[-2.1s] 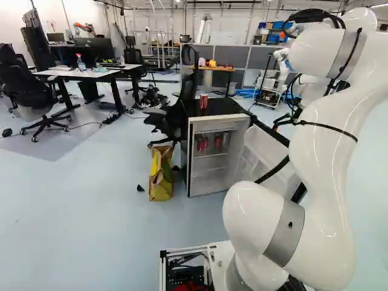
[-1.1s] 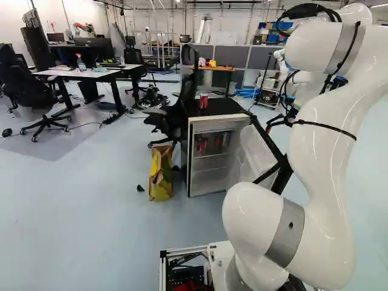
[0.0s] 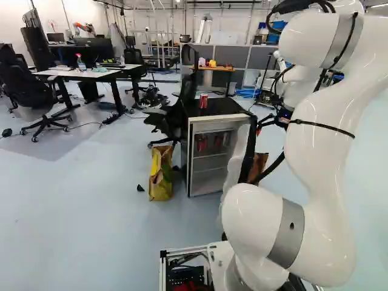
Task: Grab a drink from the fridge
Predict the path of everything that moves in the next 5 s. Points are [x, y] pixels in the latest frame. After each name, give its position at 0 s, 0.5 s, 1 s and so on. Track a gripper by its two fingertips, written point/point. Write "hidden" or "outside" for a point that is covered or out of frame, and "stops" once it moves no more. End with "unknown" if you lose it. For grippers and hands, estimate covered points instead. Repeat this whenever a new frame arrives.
black mini fridge door: [239, 176] [234, 174] [229, 173] [225, 171] [223, 169] [222, 168] [221, 166] [221, 165] [220, 164] stops
robot's right gripper: [257, 137]/[280, 149] [253, 137]/[276, 149] [249, 137]/[272, 149] [244, 138]/[267, 149] [239, 138]/[262, 149] [233, 139]/[257, 149] [228, 140]/[251, 149] [222, 140]/[246, 148] [217, 139]/[241, 147] [213, 138]/[237, 145] [211, 137]/[233, 143]

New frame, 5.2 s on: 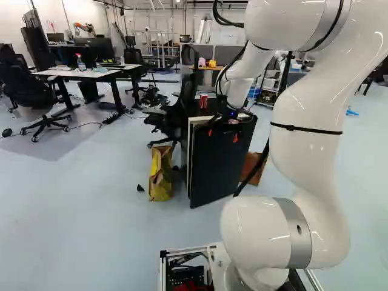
robot's right gripper: [210, 136]/[233, 142] [209, 134]/[232, 140] [209, 133]/[231, 138] [210, 132]/[232, 136] [210, 131]/[233, 134] [212, 130]/[234, 131] [212, 129]/[233, 130] [212, 128]/[233, 128] [212, 130]/[235, 131] [212, 130]/[235, 131] [209, 121]/[231, 122]

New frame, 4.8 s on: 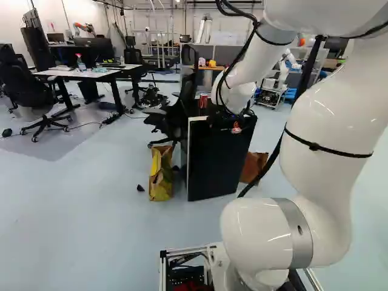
robot's right gripper: [210, 126]/[233, 126] [209, 113]/[231, 114] [206, 101]/[228, 101] [201, 94]/[222, 94] [200, 99]/[221, 99] [199, 100]/[219, 100] [196, 101]/[216, 101] [194, 101]/[213, 100] stops

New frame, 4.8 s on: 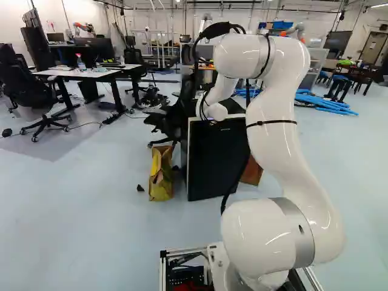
robot's right gripper: [193, 100]/[211, 99] [193, 99]/[211, 99] [198, 99]/[205, 99] [198, 96]/[205, 96] [198, 91]/[206, 91] [199, 91]/[206, 91] [199, 91]/[206, 91] [199, 93]/[207, 93] [201, 98]/[209, 98] [203, 107]/[212, 107] [205, 117]/[214, 117]

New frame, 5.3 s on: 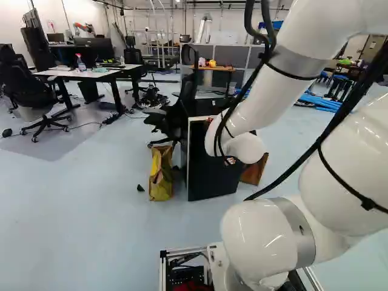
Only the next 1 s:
robot's right gripper: [206, 123]/[216, 123] [207, 129]/[217, 129] [208, 131]/[218, 131]

